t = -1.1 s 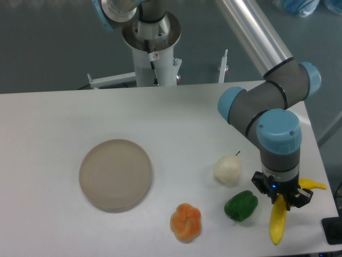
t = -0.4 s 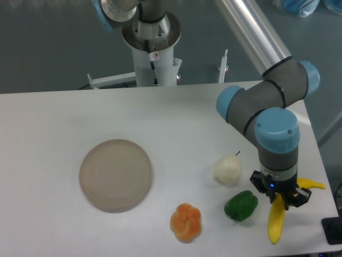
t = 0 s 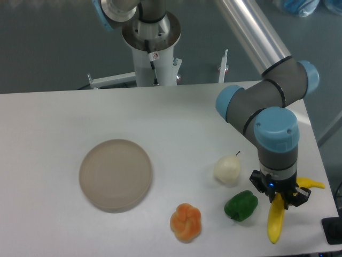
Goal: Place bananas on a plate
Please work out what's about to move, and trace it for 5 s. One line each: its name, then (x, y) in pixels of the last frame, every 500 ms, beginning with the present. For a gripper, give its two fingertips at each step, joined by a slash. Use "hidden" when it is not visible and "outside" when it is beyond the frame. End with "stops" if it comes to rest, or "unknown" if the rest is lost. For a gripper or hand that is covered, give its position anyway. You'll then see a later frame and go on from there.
yellow banana: (286, 205) (262, 188) (208, 170) (151, 165) (116, 161) (114, 164) (110, 166) (110, 167) (110, 168) (112, 170) (112, 170)
gripper: (284, 206)/(276, 203) (262, 190)/(254, 188) (208, 172)/(200, 171) (139, 171)/(131, 171) (115, 163)/(107, 162) (114, 168)/(107, 167) (108, 168)/(101, 167) (108, 171)/(101, 170) (110, 171)/(102, 170) (116, 171)/(94, 169) (125, 172)/(96, 170)

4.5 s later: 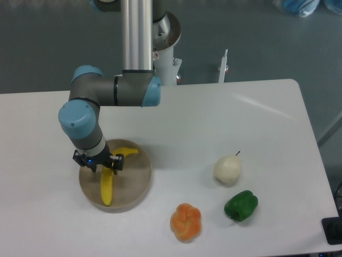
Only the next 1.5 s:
gripper: (116, 171)/(94, 169) (125, 172)/(96, 170) (153, 169)/(124, 166) (193, 166)/(164, 159)

